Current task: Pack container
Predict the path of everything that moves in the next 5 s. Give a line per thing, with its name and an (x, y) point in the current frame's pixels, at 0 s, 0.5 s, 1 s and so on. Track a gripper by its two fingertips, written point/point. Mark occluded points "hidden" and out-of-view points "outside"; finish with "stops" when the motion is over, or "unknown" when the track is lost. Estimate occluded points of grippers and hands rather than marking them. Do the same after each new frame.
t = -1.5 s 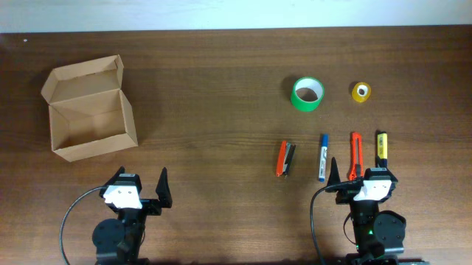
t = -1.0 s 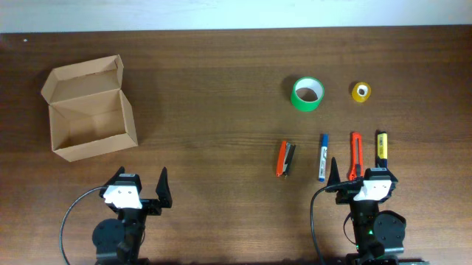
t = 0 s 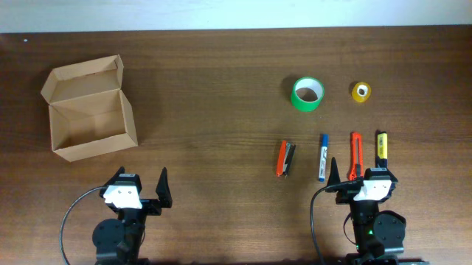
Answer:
robot's left gripper: (125, 169)/(163, 169) (125, 169)/(163, 169) (125, 169)/(163, 169) (125, 169)/(163, 169) (125, 169)/(163, 169) (124, 168)/(163, 168) (113, 102)/(155, 105) (106, 108)/(148, 110) (106, 101)/(132, 95) (121, 117)/(136, 112) (135, 106)/(135, 106)
robot's right gripper: (335, 158)/(375, 157) (335, 159)/(375, 157) (335, 159)/(375, 157) (335, 159)/(375, 157) (335, 159)/(375, 157) (334, 159)/(374, 157) (346, 137)/(389, 139) (356, 114)/(400, 115) (362, 123)/(405, 127) stops

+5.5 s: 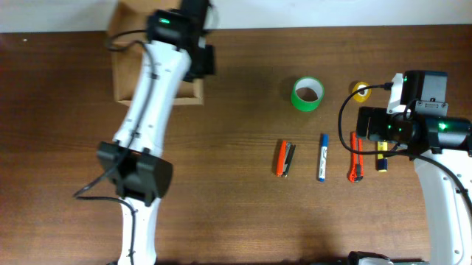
open cardboard box: (156, 50) (194, 62) (206, 73) (209, 72) (210, 81) (211, 85) stops
robot's left gripper: (203, 74)/(203, 74) (237, 85)/(237, 85) (242, 94)/(242, 94) (247, 91)/(247, 91) (242, 100)/(251, 100) (234, 94)/(253, 93) (212, 61)/(236, 61) (70, 84)/(116, 73) (16, 113)/(59, 100) stops
robot's right gripper: (361, 122)/(403, 126) (361, 123)/(403, 127) (361, 123)/(402, 127) (361, 123)/(402, 127) (361, 123)/(402, 127) (361, 123)/(403, 127) (361, 123)/(403, 127) (361, 121)/(403, 125) (367, 118)/(398, 121) (350, 80)/(374, 82) (311, 85)/(331, 84)

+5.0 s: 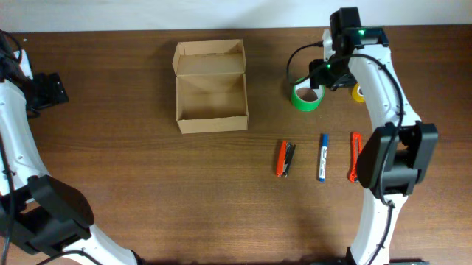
green tape roll: (307, 94) (306, 97) (305, 99) (278, 95) (244, 90) (223, 90) (222, 98) (220, 95) (222, 86) (229, 78) (229, 96)
robot's right gripper: (311, 85)/(331, 84) (307, 91)/(326, 90) (317, 99)/(317, 99) (324, 74)/(325, 74) (265, 73)/(266, 73) (236, 91)/(236, 91) (233, 95)/(233, 95) (233, 89)/(233, 88) (227, 71)/(227, 71) (239, 72)/(239, 72) (240, 89)/(240, 89)

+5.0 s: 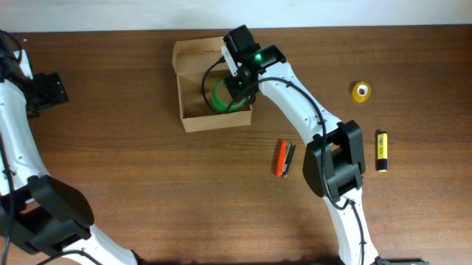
green tape roll: (229, 96) (231, 106) stops
robot's right gripper: (240, 89)/(240, 89) (241, 101)/(243, 99) (233, 100)/(247, 92) (276, 70)/(307, 58) (375, 94)/(403, 99) (367, 100)/(390, 106) (366, 75)/(387, 81) (358, 85)/(378, 91) (362, 86)/(382, 91) (366, 92)/(385, 98) (369, 97)/(376, 99)

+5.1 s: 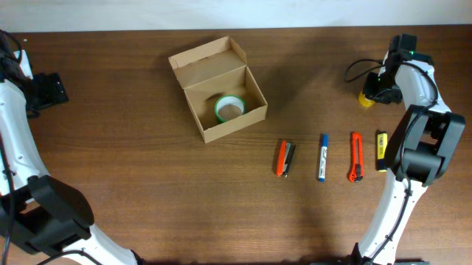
small yellow tape roll: (367, 97) (366, 97) (368, 85) (344, 61) (274, 77) (256, 89) (241, 91) (240, 103) hidden (242, 110) (242, 110)
robot's right gripper: (371, 97)/(374, 98) (370, 97)/(371, 98) (374, 83)/(374, 83) (350, 55)/(350, 55) (278, 69)/(278, 69) (255, 88)/(256, 88) (245, 87)/(245, 87) (245, 100)/(245, 100) (233, 110)/(252, 97) (240, 98)/(246, 94) (254, 74)/(254, 74)

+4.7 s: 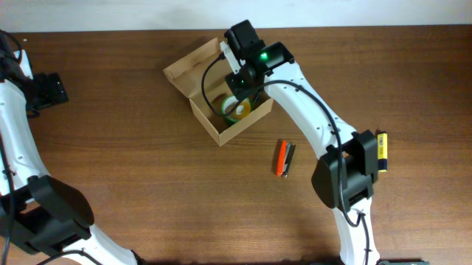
green tape roll: (237, 110) (237, 110) (237, 110) (236, 111) (223, 114) stops
small yellow tape roll: (242, 110) (242, 110) (242, 110) (241, 111) (228, 116) stops
robot's right gripper: (241, 83)/(242, 83) (280, 66)/(280, 66) (285, 83)/(285, 83) (275, 99)/(275, 99) (260, 112)/(260, 112) (286, 102)/(286, 102) (354, 121)/(360, 121) (389, 144)/(392, 145) (386, 153)/(386, 153) (388, 160)/(388, 160) (385, 157)/(385, 157)

